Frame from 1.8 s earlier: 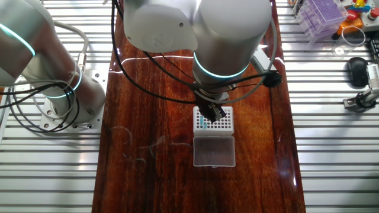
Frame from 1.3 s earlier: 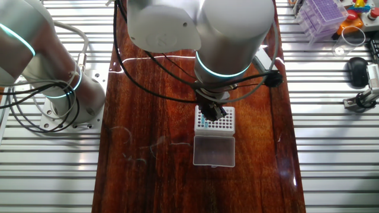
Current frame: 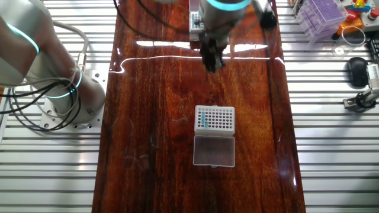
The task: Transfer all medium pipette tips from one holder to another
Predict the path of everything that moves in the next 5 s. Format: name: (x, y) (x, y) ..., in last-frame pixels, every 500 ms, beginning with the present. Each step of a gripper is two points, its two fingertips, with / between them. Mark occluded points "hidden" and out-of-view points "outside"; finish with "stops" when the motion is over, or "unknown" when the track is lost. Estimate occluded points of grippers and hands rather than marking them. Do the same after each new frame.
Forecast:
blue pipette tip: (200, 24) (200, 24) hidden (200, 24) (200, 24) (200, 24) (200, 24) (199, 24) (198, 24) (198, 27) (199, 44)
gripper: (206, 66)/(209, 72) (207, 63)/(207, 64) (204, 51)/(204, 51) (201, 26)/(201, 26) (199, 19)/(199, 19) (198, 21)/(200, 26) (199, 25)/(200, 28) (200, 23)/(200, 24) (199, 21)/(200, 22) (199, 24)/(199, 26) (199, 43)/(200, 44)

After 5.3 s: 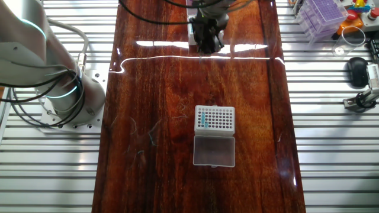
blue pipette tip: (200, 57) (203, 69) (207, 80) (213, 95) (213, 99) (211, 106) (209, 113) (207, 120) stops
gripper: (201, 52)/(202, 54) (202, 53)/(203, 55) (208, 75)/(208, 76) (215, 88)/(216, 90) (214, 94)/(215, 96) (213, 109)/(214, 110) (209, 112)/(210, 114) (208, 115)/(210, 116) (209, 116)/(210, 117) stops

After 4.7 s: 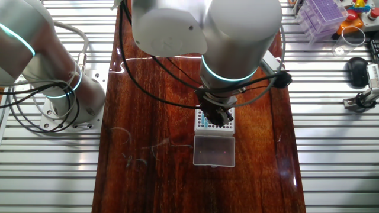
gripper: (208, 117)/(210, 119) (208, 111)/(212, 116) (210, 80)/(213, 85) (204, 53)/(206, 59) (203, 51)/(205, 56) (204, 54)/(204, 54) (198, 34)/(201, 38) (194, 24)/(196, 29) (190, 26)/(192, 31) stops

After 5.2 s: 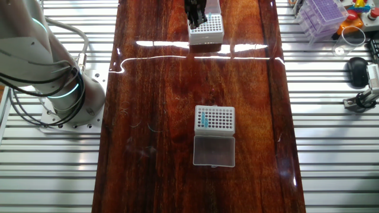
blue pipette tip: (192, 28) (194, 25) (196, 33) (201, 57) (201, 58) (205, 77) (208, 92) (209, 104) (210, 111) stops
gripper: (192, 27)/(193, 28) (193, 20)/(194, 21) (197, 24)/(197, 25) (201, 49)/(202, 50) (202, 52)/(203, 53) (205, 64)/(205, 66) (211, 96)/(211, 98) (212, 106)/(213, 107) (212, 106)/(213, 108) (211, 109)/(212, 111) (210, 110)/(211, 112)

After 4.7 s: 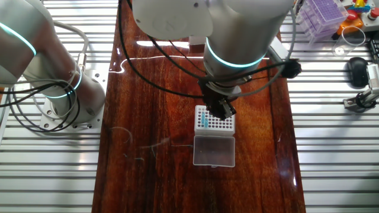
gripper: (211, 110)/(212, 112) (210, 111)/(210, 112) (209, 112)/(210, 113) (209, 112)/(210, 113) (207, 112)/(208, 114) (207, 113)/(208, 114) (207, 114)/(208, 116) (206, 112)/(209, 117) (211, 91)/(211, 92) (209, 62)/(209, 62) (209, 60)/(209, 60)

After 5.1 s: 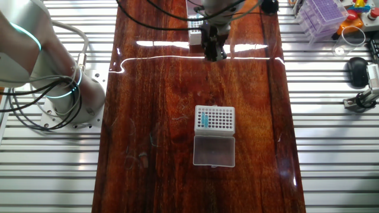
gripper: (209, 60)/(209, 60) (202, 52)/(203, 53) (191, 29)/(194, 33) (186, 21)/(188, 25) (187, 20)/(188, 25) (188, 20)/(190, 25) (190, 22)/(190, 23) (190, 22)/(190, 23) (190, 22)/(190, 23) (189, 21)/(190, 22) (189, 19)/(189, 20)

